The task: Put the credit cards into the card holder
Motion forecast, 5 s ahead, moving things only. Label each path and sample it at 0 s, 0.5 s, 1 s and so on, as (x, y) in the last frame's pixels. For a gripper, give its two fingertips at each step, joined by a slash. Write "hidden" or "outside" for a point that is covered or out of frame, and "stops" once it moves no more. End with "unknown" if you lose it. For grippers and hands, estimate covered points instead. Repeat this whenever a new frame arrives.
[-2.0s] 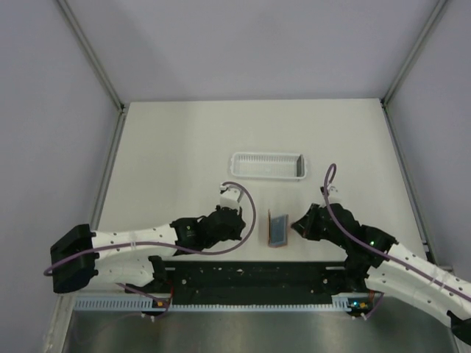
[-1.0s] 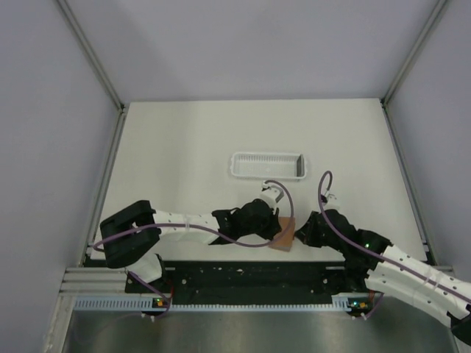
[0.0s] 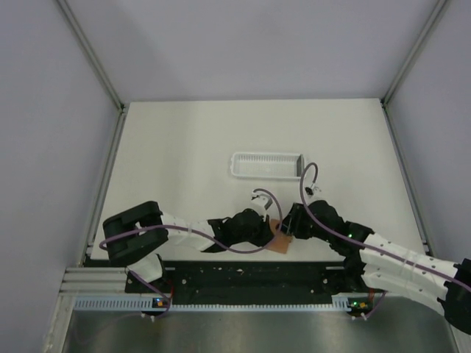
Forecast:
robot's right gripper: (277, 226)/(285, 227) (297, 225)/(301, 226) (294, 234)/(298, 235) (289, 236)/(293, 237) (286, 235)/(291, 236) (284, 234)/(289, 235) (284, 234)/(288, 235) (283, 235)/(287, 235) (280, 231)/(284, 232) (281, 232)/(284, 232) (283, 234)/(287, 235)

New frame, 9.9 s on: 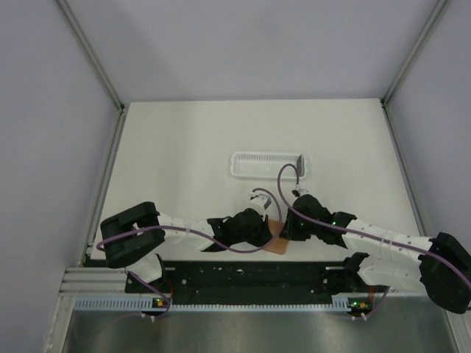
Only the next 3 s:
robot's left gripper: (272, 237)/(272, 237) (272, 237)/(272, 237) (272, 237)/(272, 237) (271, 235)/(271, 235) (245, 209)/(259, 212) (211, 221)/(235, 224) (206, 225)/(230, 228)
robot's right gripper: (280, 235)/(282, 235) (279, 235)/(281, 235) (279, 235)/(280, 235) (279, 223)/(283, 223) (291, 222)/(297, 222) (285, 221)/(306, 224) (286, 221)/(307, 225)

